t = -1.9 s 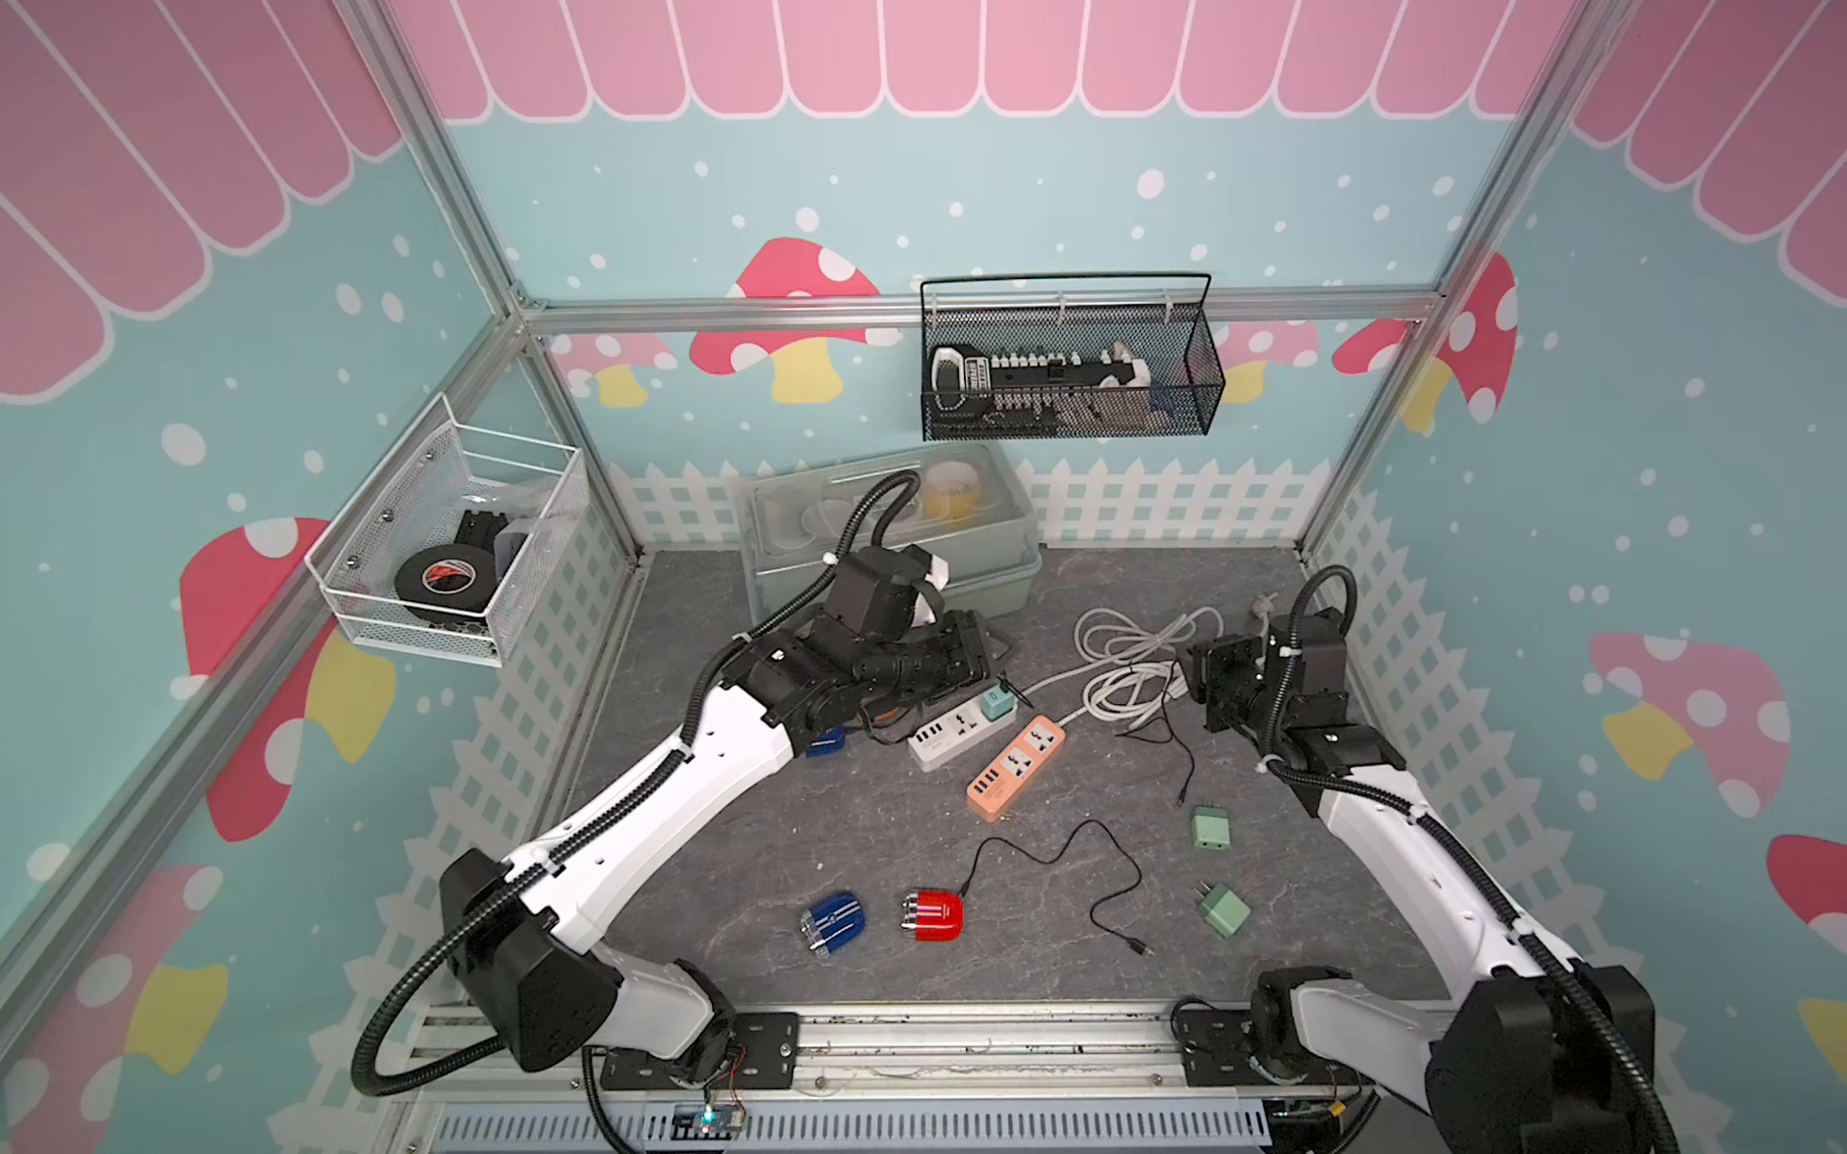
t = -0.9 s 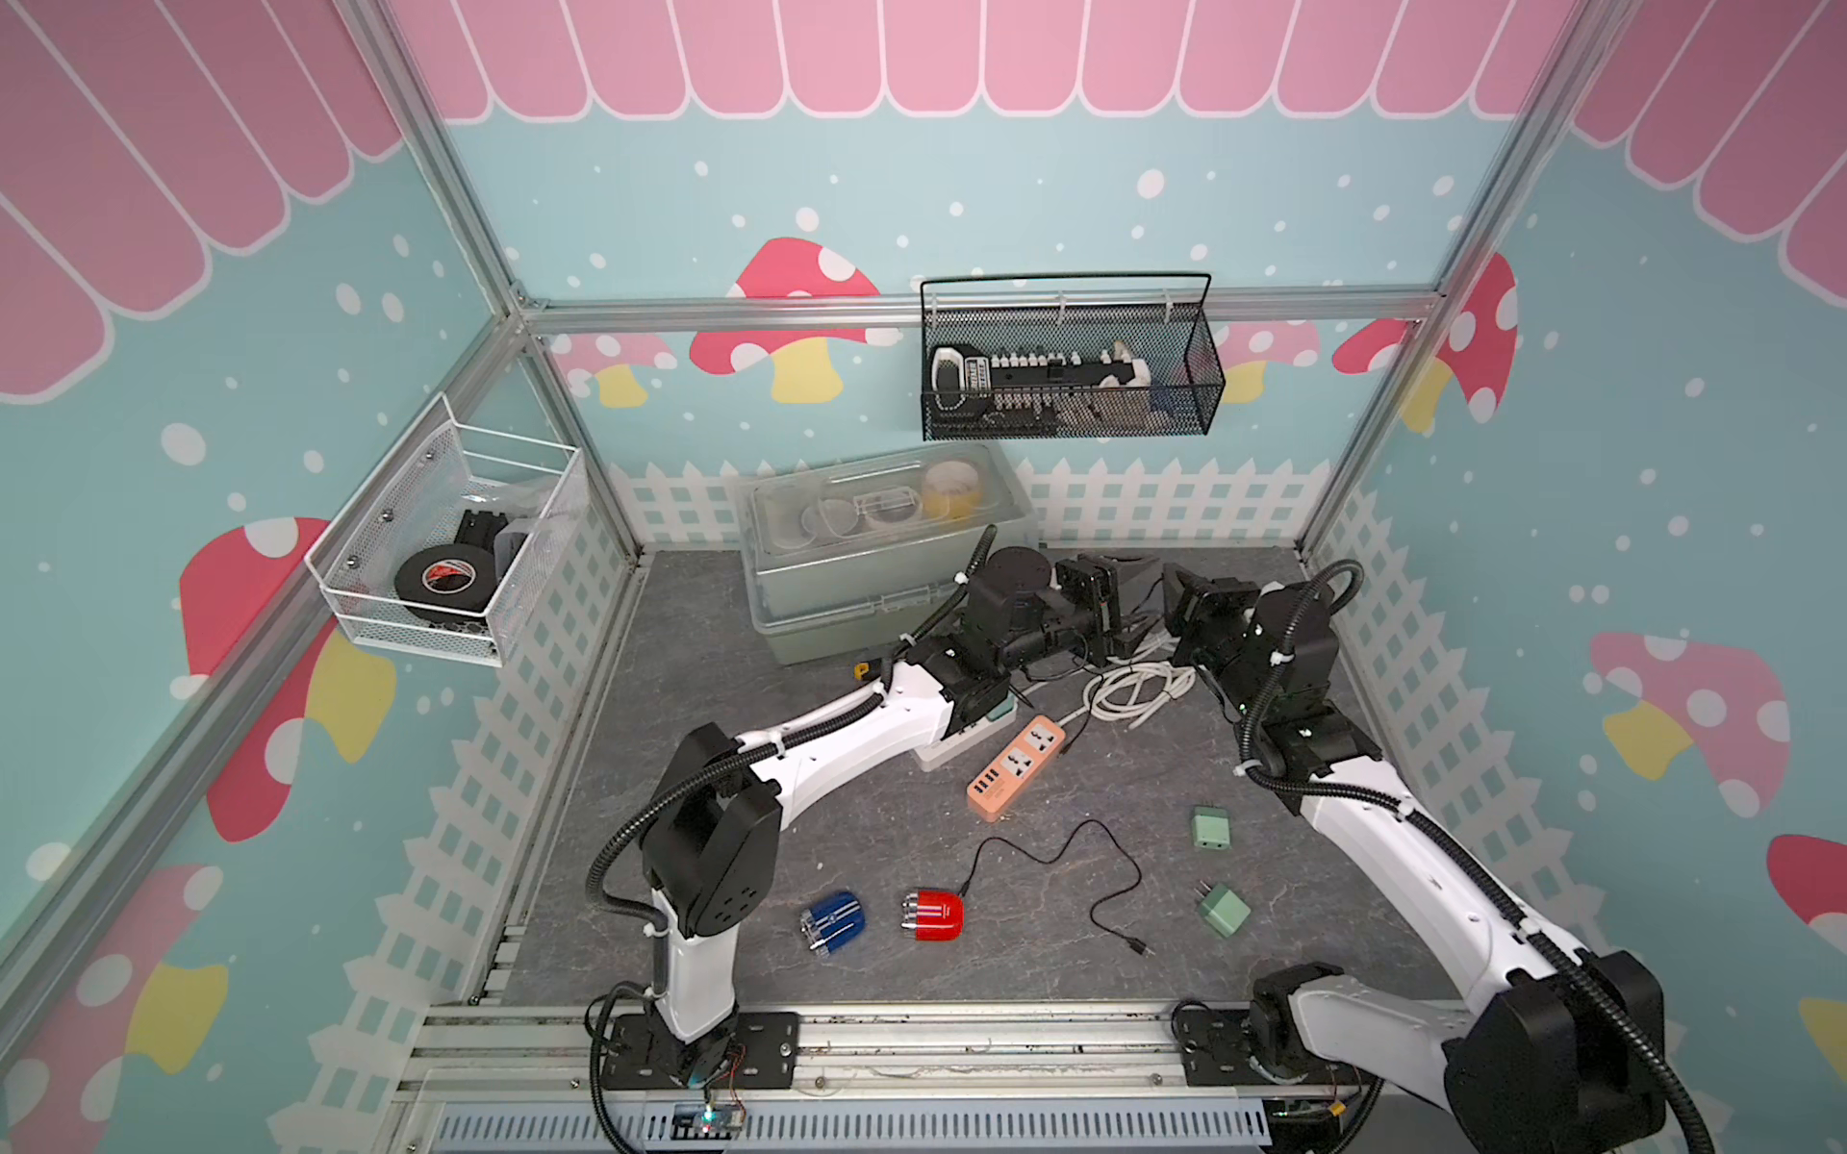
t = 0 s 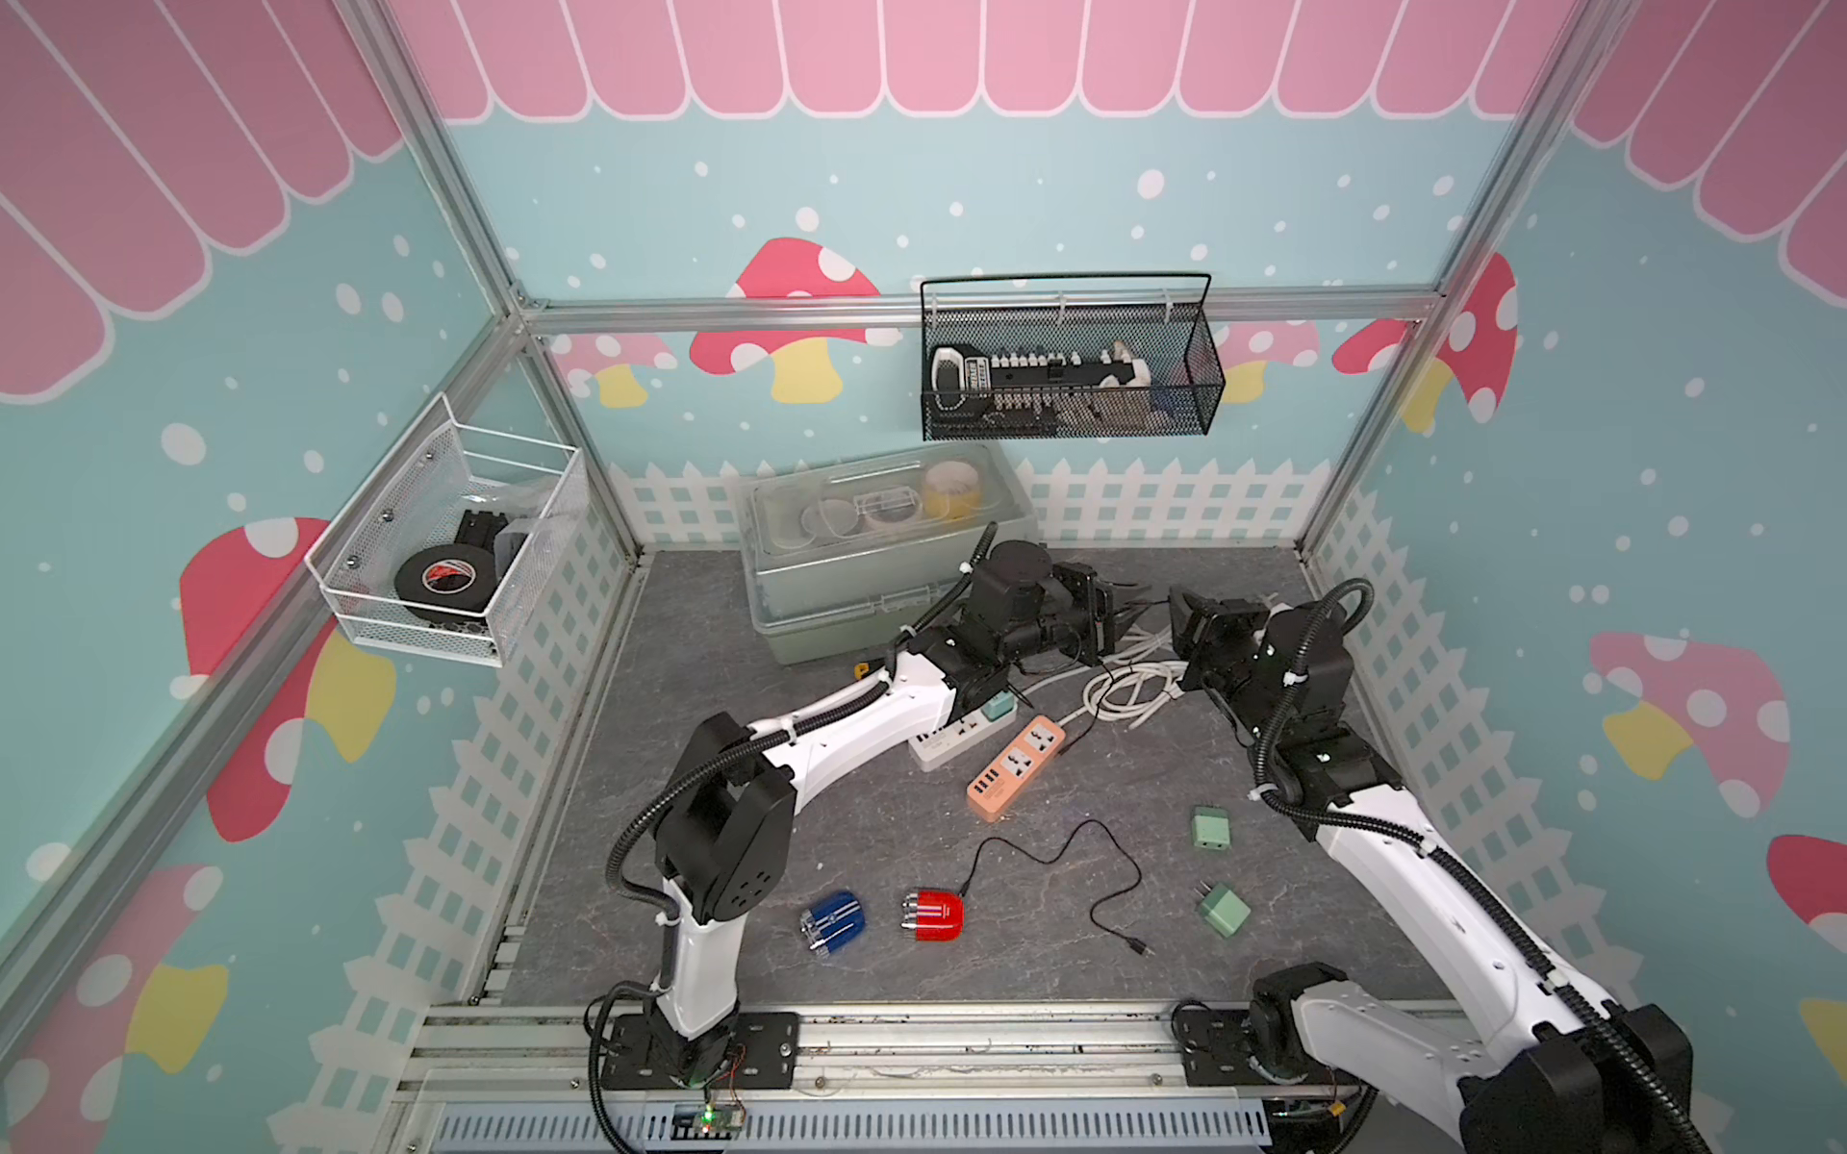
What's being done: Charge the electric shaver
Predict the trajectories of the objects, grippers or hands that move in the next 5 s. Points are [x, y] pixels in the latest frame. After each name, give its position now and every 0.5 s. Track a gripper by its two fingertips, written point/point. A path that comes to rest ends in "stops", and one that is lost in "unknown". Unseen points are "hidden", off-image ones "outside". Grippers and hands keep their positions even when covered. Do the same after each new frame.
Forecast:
robot's left gripper: [1151, 600]/[1150, 589] [1146, 595]/[1146, 595] [1123, 599]/[1123, 598] [1123, 599]/[1123, 598] [1126, 611]/[1126, 587] [1142, 615]/[1145, 594] [1145, 617]/[1146, 610] [1145, 618]/[1146, 612] [1144, 620]/[1144, 618] [1118, 653]/[1118, 652] [1110, 658]/[1110, 657]
robot's right gripper: [1174, 591]/[1173, 592] [1178, 588]/[1170, 616] [1173, 587]/[1162, 622] [1165, 595]/[1162, 604] [1163, 601]/[1163, 602] [1161, 605]/[1160, 606] [1158, 612]/[1157, 613] [1156, 614]/[1155, 615] [1154, 618]/[1154, 619] [1214, 678]/[1243, 720] [1195, 821]/[1247, 842]

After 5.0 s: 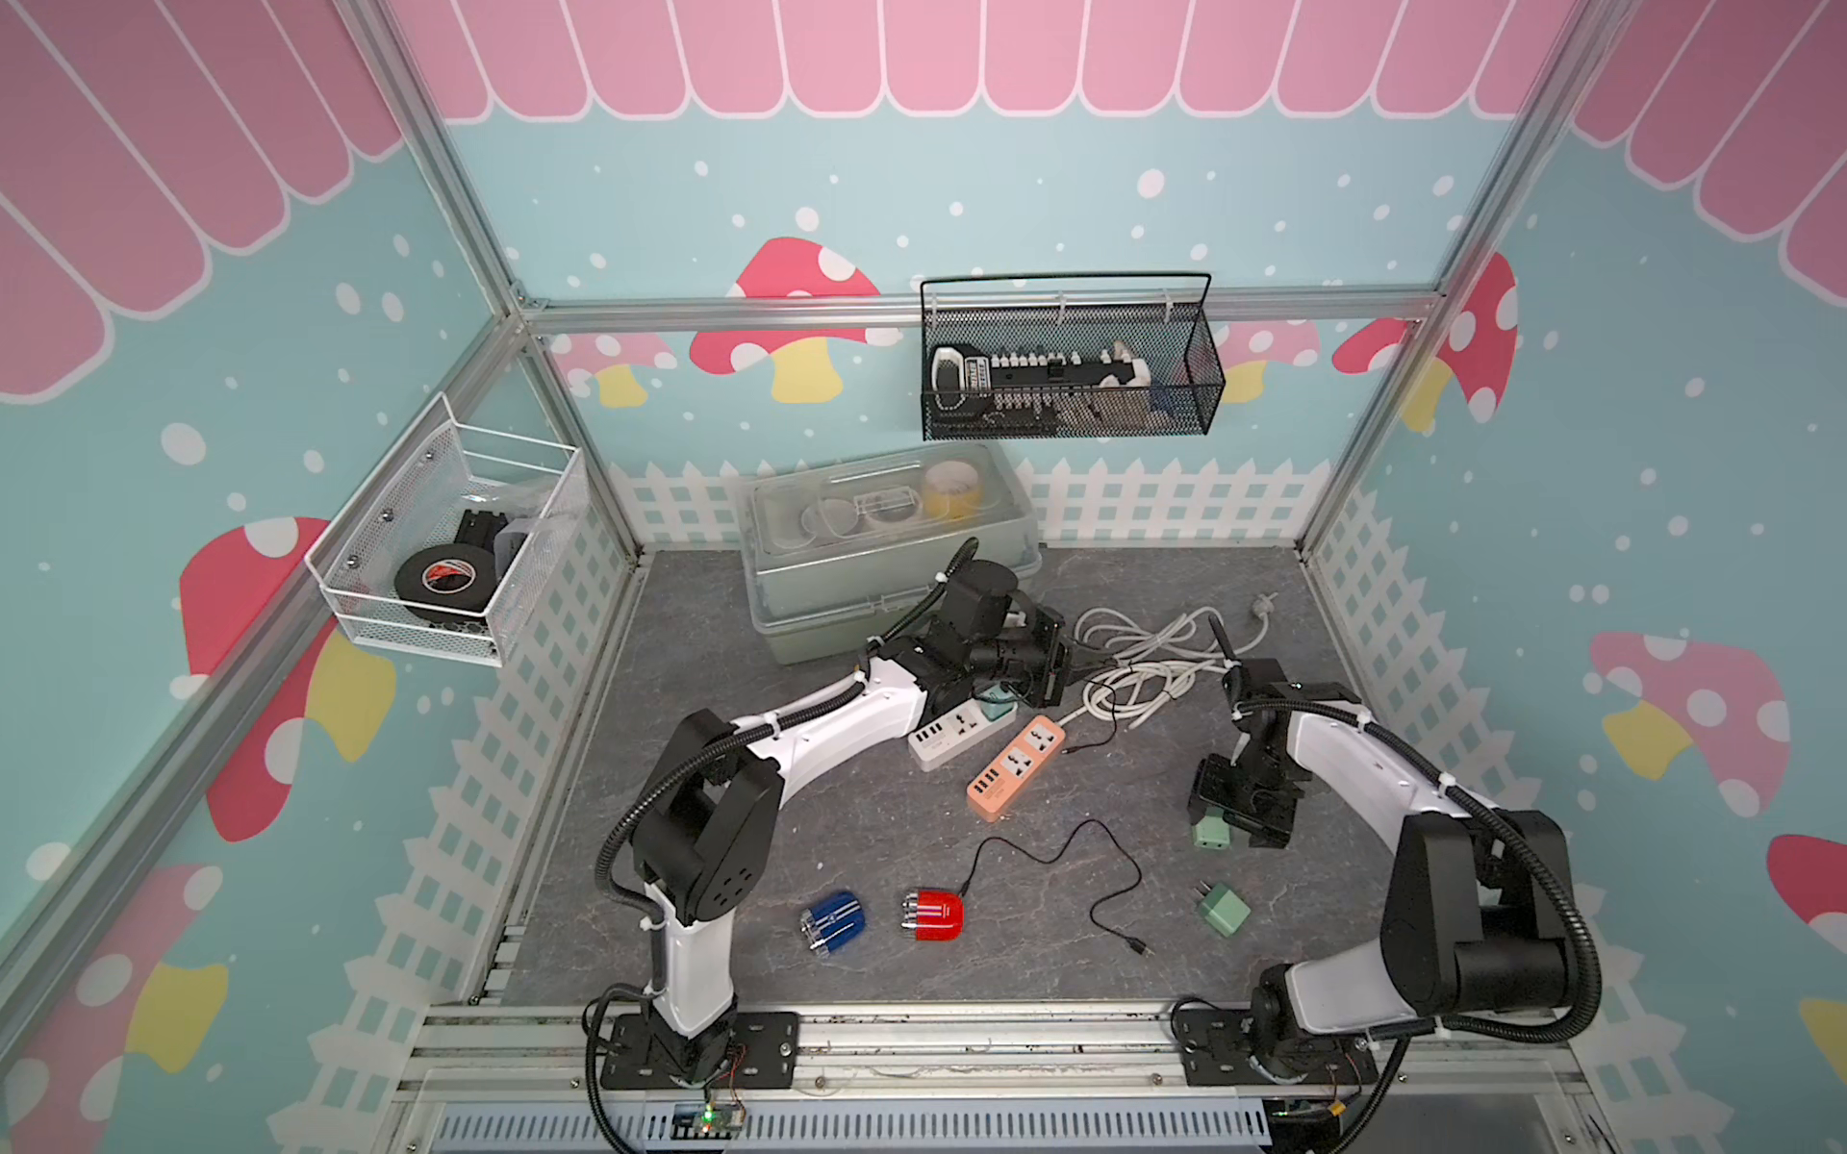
green USB charger adapter: [1212, 828] [1212, 828] [1211, 816] [1210, 797] [1199, 693] [1196, 602] [1205, 568] [1190, 567] [1172, 573] stops
robot's left gripper: [1110, 658]/[1110, 657] [1110, 660]/[1110, 659] [1110, 660]/[1110, 659] [1109, 658]/[1110, 657] [1122, 607]/[1122, 606] [1124, 581]/[1124, 581] [1133, 569]/[1133, 569] [1145, 567]/[1145, 566] [1139, 572]/[1139, 572] stops
robot's right gripper: [1195, 821]/[1247, 842] [1191, 816]/[1232, 827] [1188, 824]/[1223, 834] [1191, 813]/[1219, 825] [1205, 645]/[1216, 669] [1209, 568]/[1202, 591] [1228, 544]/[1215, 561] [1204, 544]/[1191, 562] [1188, 553]/[1175, 571] stops

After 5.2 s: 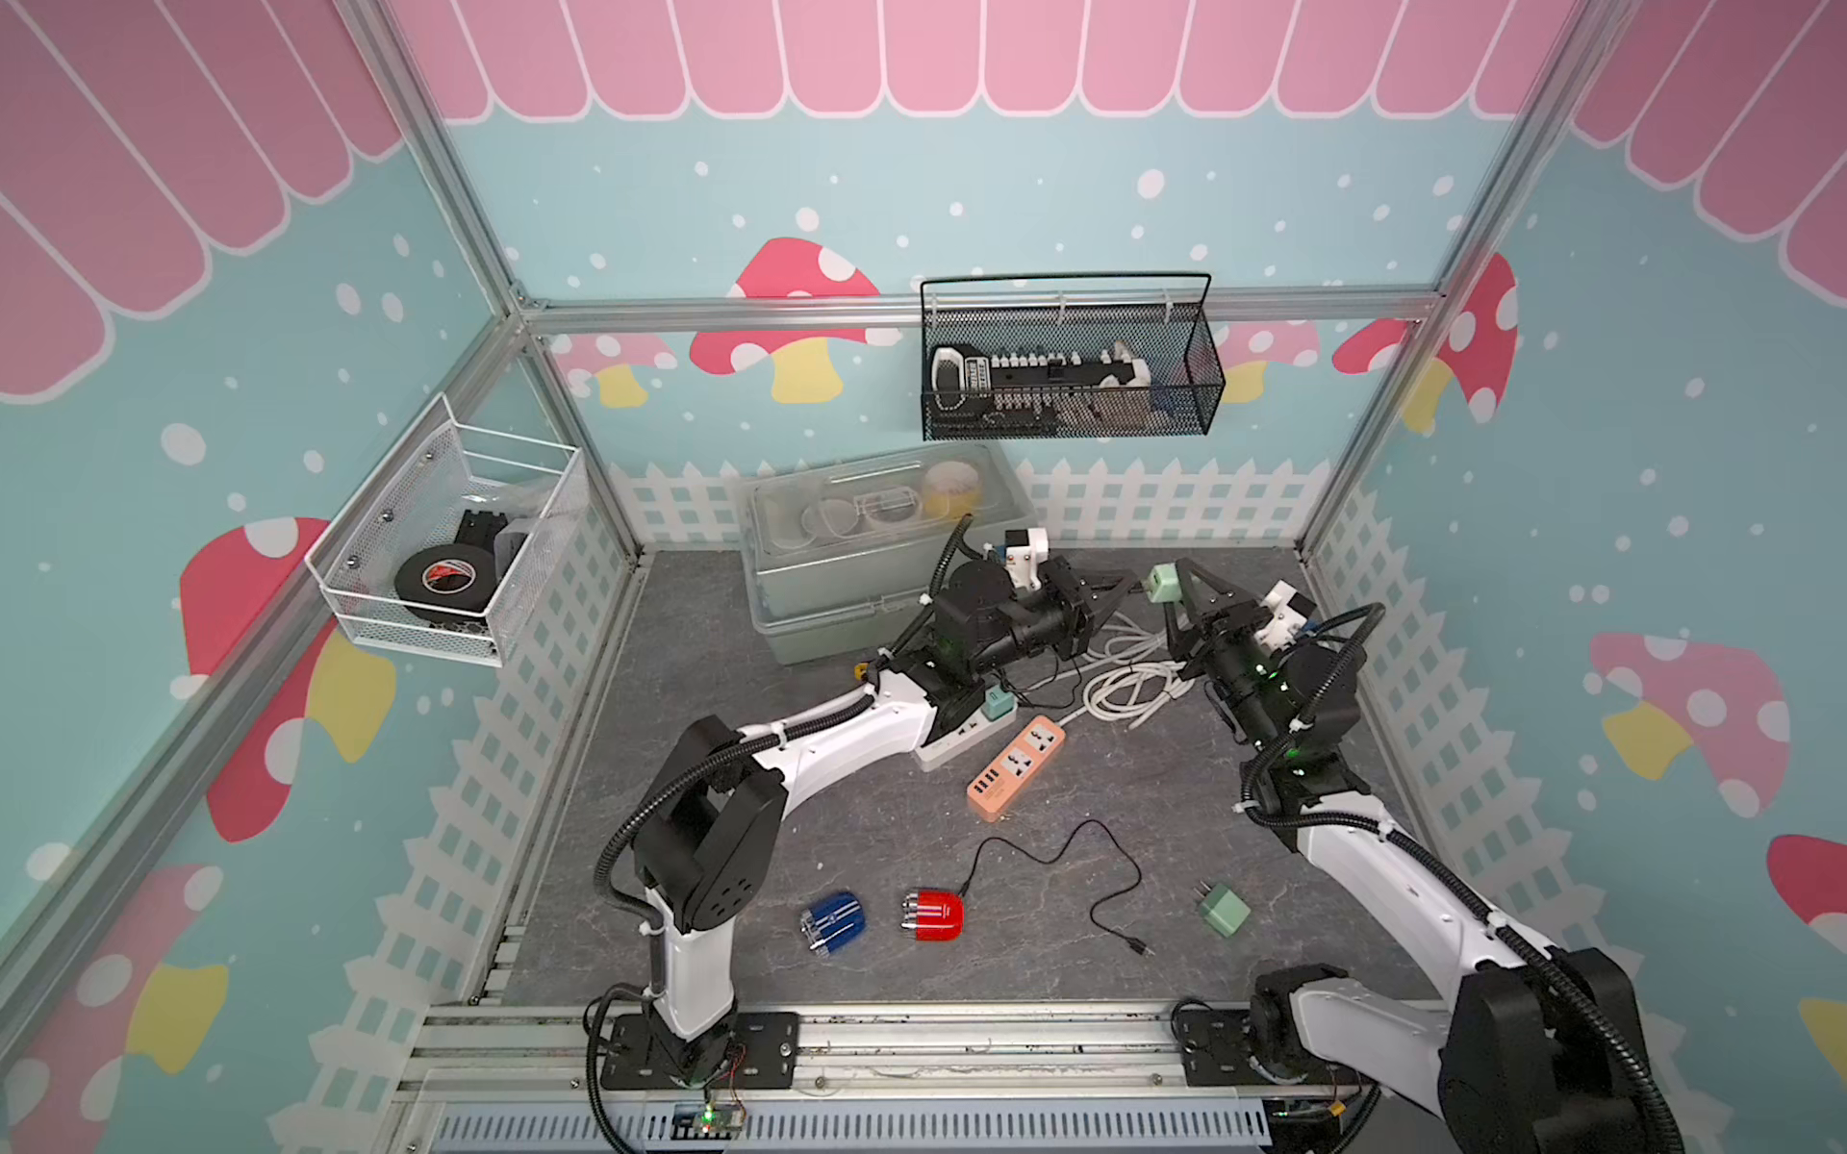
robot's right gripper: [1179, 563]/[1167, 582] [1184, 556]/[1170, 576] [1181, 566]/[1168, 585] [1177, 566]/[1164, 586] [1176, 563]/[1163, 583] [1174, 564]/[1161, 584] [1170, 561]/[1159, 582] [1162, 562]/[1152, 585] [1153, 562]/[1144, 586] stops

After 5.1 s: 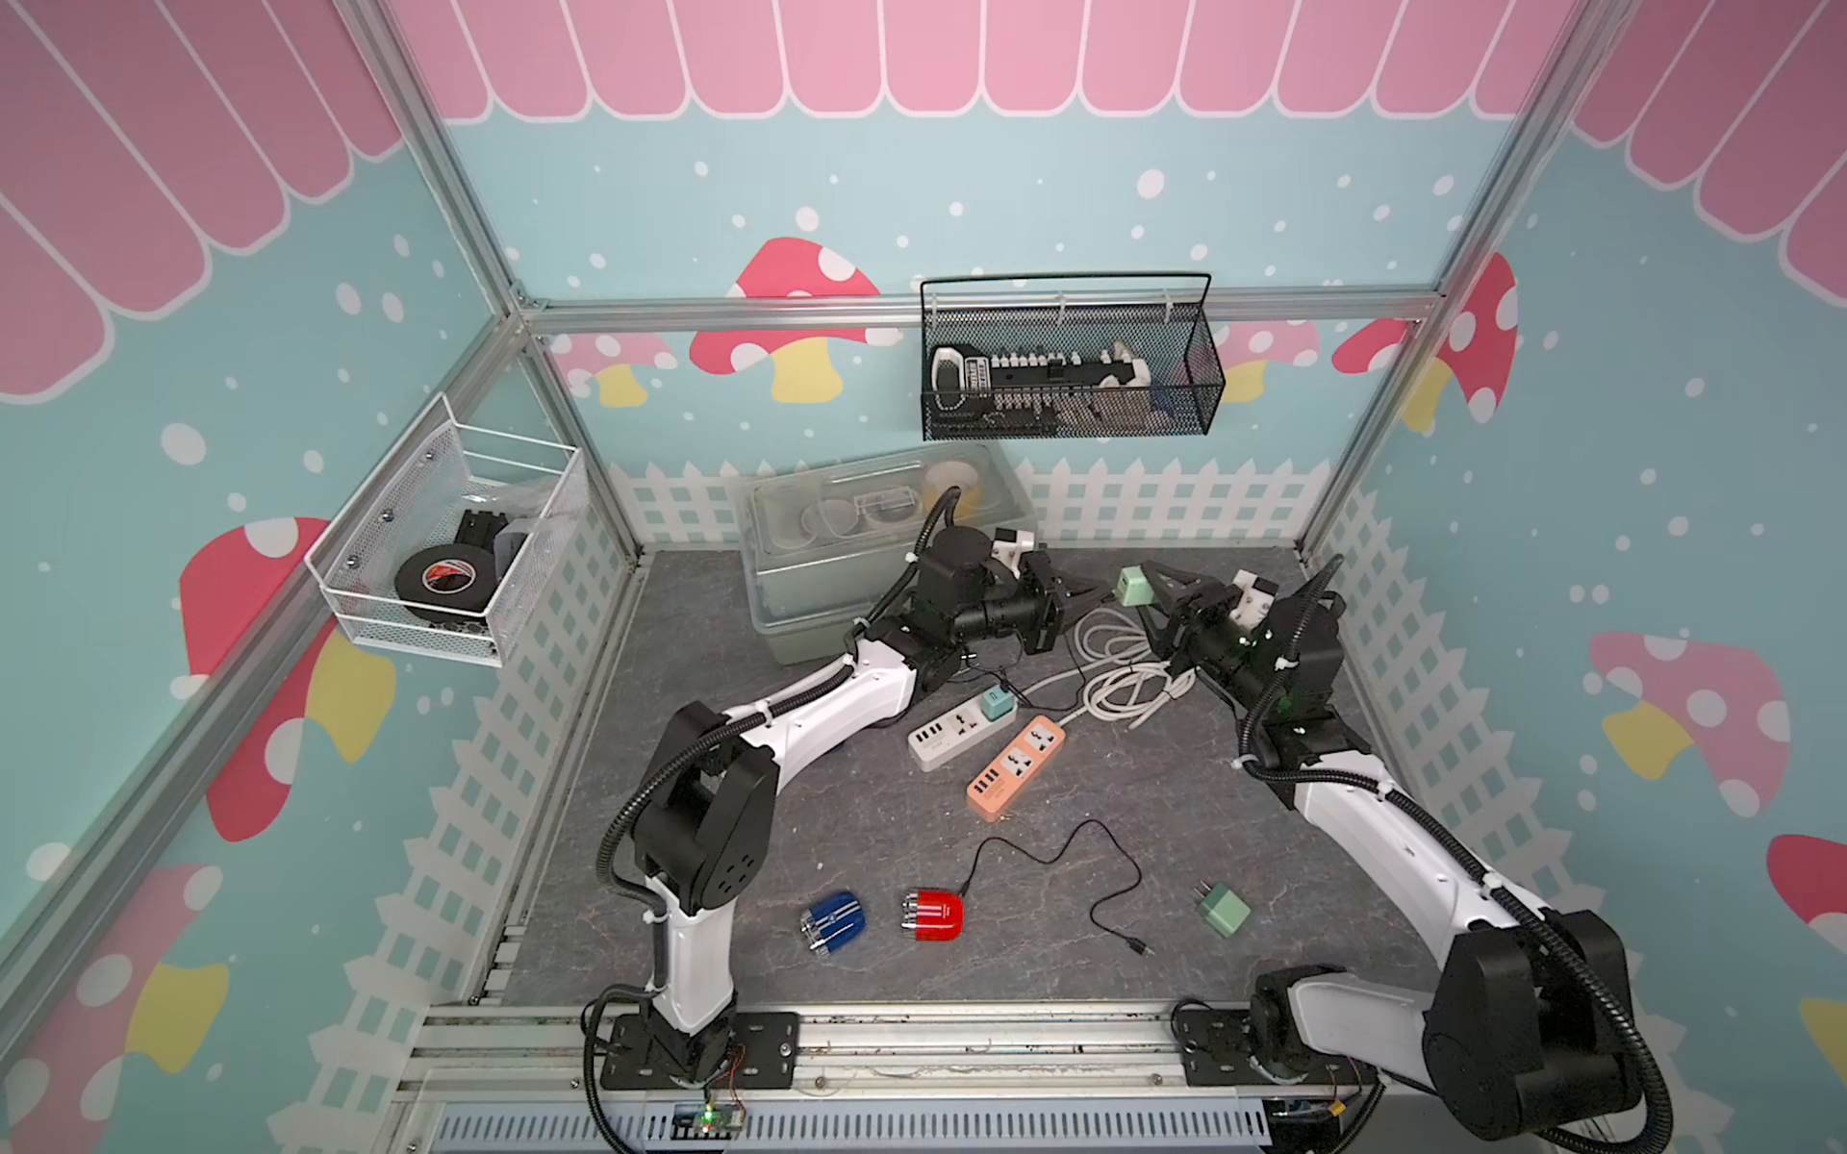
robot's left gripper: [1110, 594]/[1110, 594] [1108, 582]/[1108, 581] [1071, 617]/[1071, 616] [1068, 588]/[1068, 587] [1072, 580]/[1072, 579] [1083, 581]/[1083, 581] [1102, 563]/[1102, 563] [1112, 563]/[1112, 563] [1109, 560]/[1109, 559] [1108, 565]/[1108, 565] [1105, 548]/[1105, 548]
robot's right gripper: [1142, 566]/[1133, 589] [1141, 560]/[1132, 584] [1183, 578]/[1171, 597] [1167, 578]/[1149, 591] [1165, 566]/[1146, 577] [1165, 563]/[1145, 573] [1171, 555]/[1150, 564] [1166, 550]/[1145, 560] [1162, 551]/[1141, 562] [1150, 556]/[1136, 570] [1142, 537]/[1127, 551]

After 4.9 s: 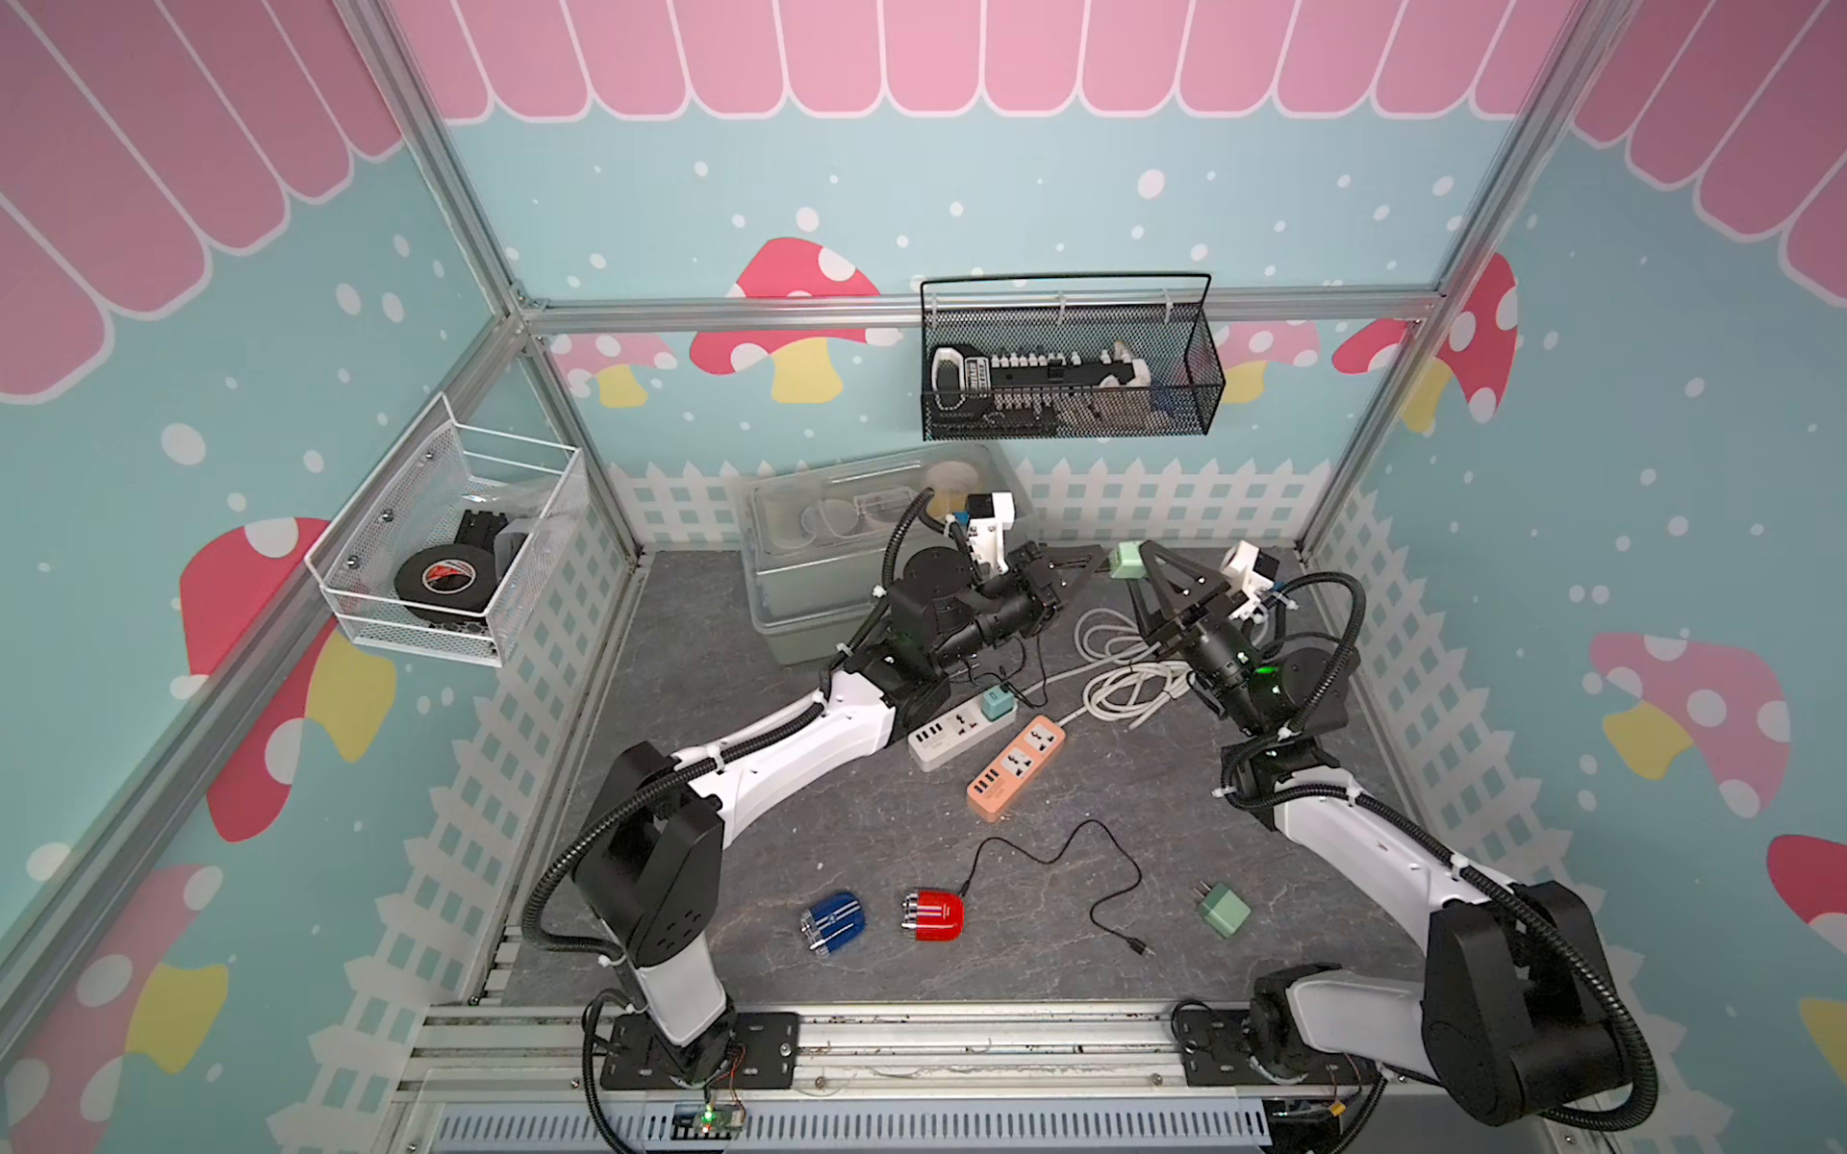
green USB charger adapter: [1126, 560] [1128, 539] [1124, 535] [1100, 561] [1084, 576] [1078, 589] [1075, 601] [1075, 606] [1042, 609] [922, 593] [877, 615]
black USB cable: [1001, 661] [998, 649] [998, 647] [989, 665] [979, 669] [977, 668] [980, 666] [981, 666] [955, 677] [846, 680] [798, 704]
robot's left gripper: [1105, 558]/[1105, 557] [1109, 538]/[1109, 538] [1106, 536]/[1106, 536] [1073, 604]/[1097, 580] [1016, 619]/[1045, 582] [1040, 646]/[1059, 592] [1059, 633]/[1072, 586] [1069, 611]/[1075, 586] [1052, 627]/[1060, 602] [896, 597]/[906, 571] [827, 581]/[841, 556]
robot's right gripper: [1142, 546]/[1128, 560] [1143, 525]/[1128, 541] [1135, 517]/[1124, 535] [1116, 543]/[1108, 564] [1102, 552]/[1092, 576] [1085, 564]/[1076, 589] [1080, 584]/[1073, 609] [1080, 584]/[1072, 610] [1082, 596]/[1074, 637] [1129, 599]/[1145, 643] [1131, 611]/[1156, 646]

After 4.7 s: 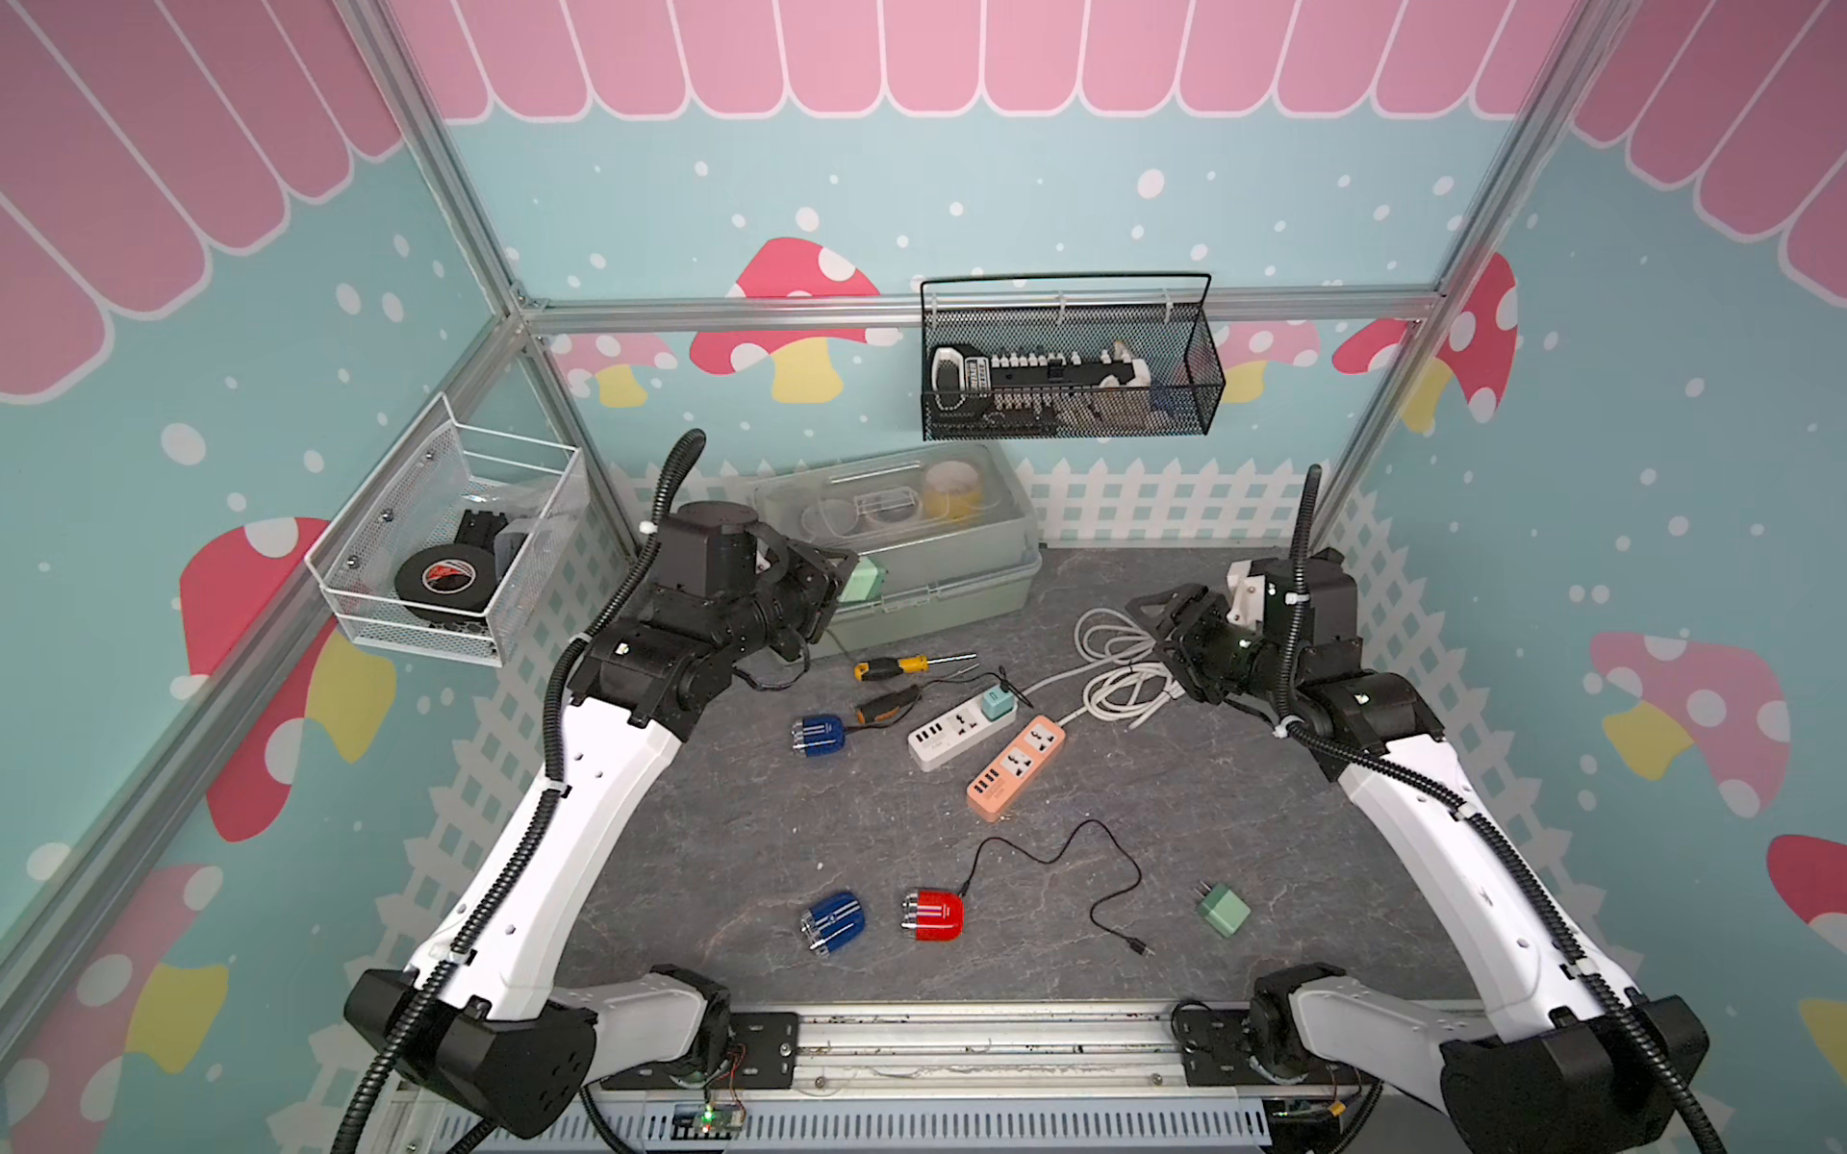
green USB charger adapter: [857, 580] [891, 638] [951, 700] [969, 715] [970, 715] [970, 715] [970, 715] [970, 715] hidden hidden hidden
black USB cable: [785, 678] [807, 721] [850, 751] [862, 756] stops
robot's left gripper: [842, 586]/[854, 560] [852, 622]/[870, 601] [947, 707]/[971, 697] stops
robot's right gripper: [1131, 605]/[1153, 643] [1131, 616]/[1158, 649] [1132, 652]/[1166, 677] [1105, 694]/[1139, 699] [1105, 706]/[1138, 710] [1105, 709]/[1139, 715] [1106, 709]/[1139, 715] stops

